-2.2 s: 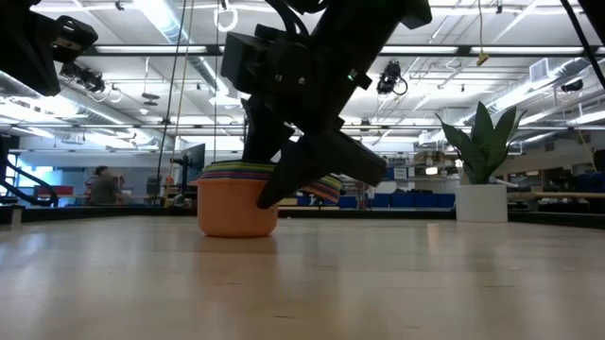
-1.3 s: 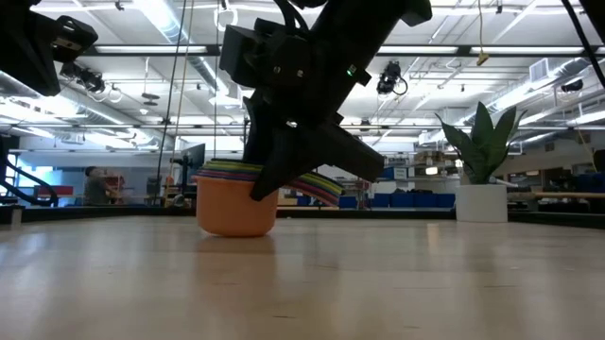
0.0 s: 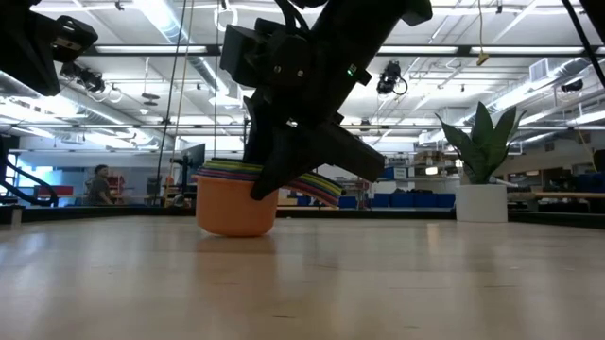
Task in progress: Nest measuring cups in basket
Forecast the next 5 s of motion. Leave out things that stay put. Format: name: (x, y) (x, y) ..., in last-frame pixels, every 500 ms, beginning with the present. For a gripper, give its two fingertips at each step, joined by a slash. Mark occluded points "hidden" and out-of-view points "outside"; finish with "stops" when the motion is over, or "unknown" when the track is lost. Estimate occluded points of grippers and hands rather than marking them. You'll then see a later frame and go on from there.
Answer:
stack of colorful measuring cups: (251, 194) (251, 194) (253, 193) (254, 193) (260, 193) (271, 176) (290, 169) (315, 144) (341, 132) (368, 120) (397, 104)
robot's left gripper: (54, 94)/(53, 94) (54, 94)/(53, 94) (54, 94)/(53, 94) (54, 94)/(53, 94) (54, 94)/(53, 94) (55, 93)/(53, 93) (55, 92)/(54, 91) (56, 88)/(54, 88) (58, 80)/(56, 80) (77, 66)/(76, 66) (94, 73)/(93, 73)
robot's right gripper: (259, 204)/(248, 189) (259, 198)/(248, 183) (258, 196)/(250, 184) (258, 194)/(250, 184) (267, 191)/(258, 181) (276, 173)/(268, 164) (295, 162)/(285, 154) (316, 136)/(307, 130) (316, 97)/(309, 94) (352, 97)/(346, 97) (381, 93)/(377, 93)

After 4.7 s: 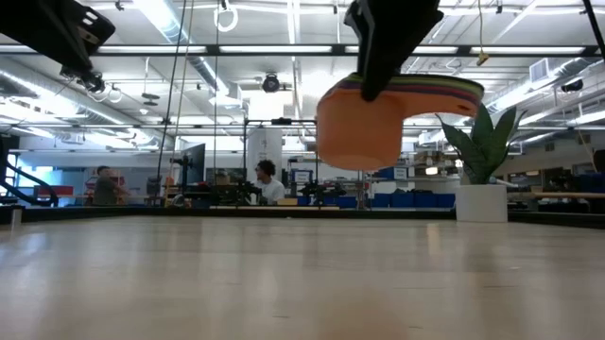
stack of colorful measuring cups: (378, 115) (409, 96) (440, 92) (461, 91) (485, 86) (504, 80) (516, 77) (535, 60) (557, 15) (589, 2) (599, 2)
robot's right gripper: (366, 99)/(361, 99) (390, 83)/(387, 84) (419, 75)/(417, 79) (431, 74)/(429, 78) (455, 73)/(453, 77) (467, 65)/(467, 71) (476, 62)/(476, 68) (491, 50)/(490, 58) outside/(512, 2) outside outside

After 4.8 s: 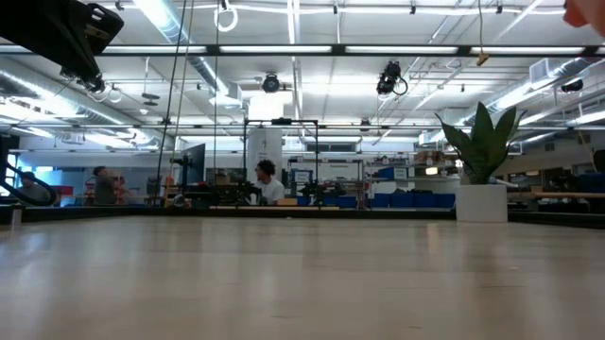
robot's left gripper: (95, 75)/(94, 75) (105, 49)/(104, 49) (109, 39)/(107, 38) (109, 38)/(108, 38) (111, 33)/(110, 32) (113, 27)/(112, 26) (113, 27)/(112, 26) (113, 28)/(111, 27) (111, 27)/(110, 27) (104, 26)/(103, 25) (104, 26)/(103, 25)

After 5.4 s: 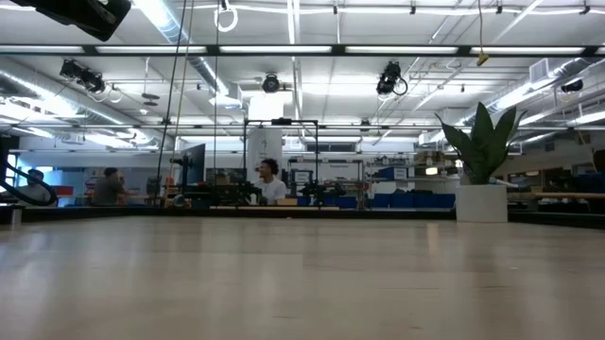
robot's left gripper: (104, 26)/(103, 25) (104, 26)/(102, 25) (103, 27)/(102, 26) outside outside outside outside outside outside outside (106, 12)/(105, 11)
robot's right gripper: outside outside outside outside outside outside outside/(509, 1) (497, 26)/(502, 41) (498, 47)/(505, 61) (498, 64)/(506, 78) (499, 83)/(508, 97)

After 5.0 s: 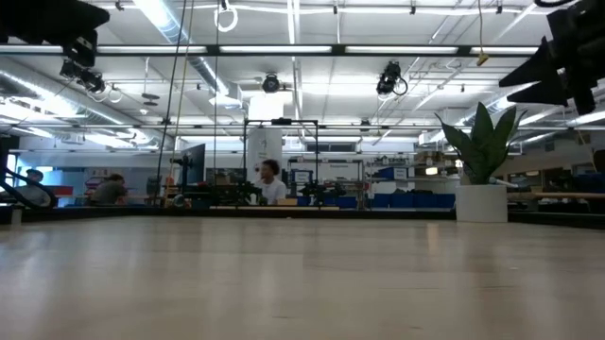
robot's left gripper: (106, 12)/(105, 11) (115, 54)/(114, 54) (116, 47)/(115, 47) (122, 48)/(121, 48) (117, 41)/(116, 40) (114, 43)/(113, 43) (114, 47)/(113, 46) (114, 51)/(113, 50) stops
robot's right gripper: (499, 83)/(508, 97) (500, 106)/(508, 119) (504, 111)/(514, 128) (512, 111)/(524, 129) (515, 110)/(529, 124) (508, 112)/(523, 118) (506, 113)/(521, 123) (499, 115)/(511, 123) (490, 99)/(503, 104) (491, 91)/(499, 100) (506, 29)/(502, 53)

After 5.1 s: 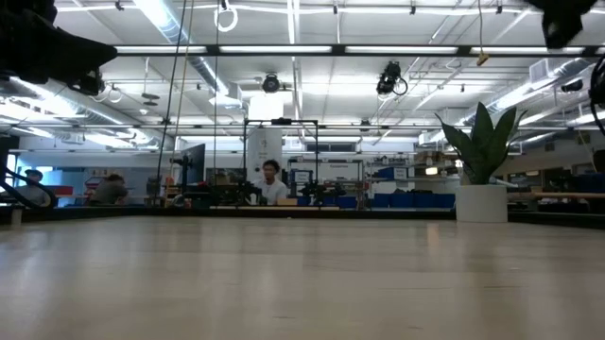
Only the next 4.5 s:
robot's left gripper: (114, 52)/(113, 51) (114, 49)/(113, 49) (112, 45)/(111, 44) (112, 45)/(111, 44) (95, 47)/(93, 47) (94, 48)/(93, 48) (96, 36)/(95, 35) stops
robot's right gripper: outside/(504, 13) outside outside outside outside/(571, 20) outside/(566, 23) stops

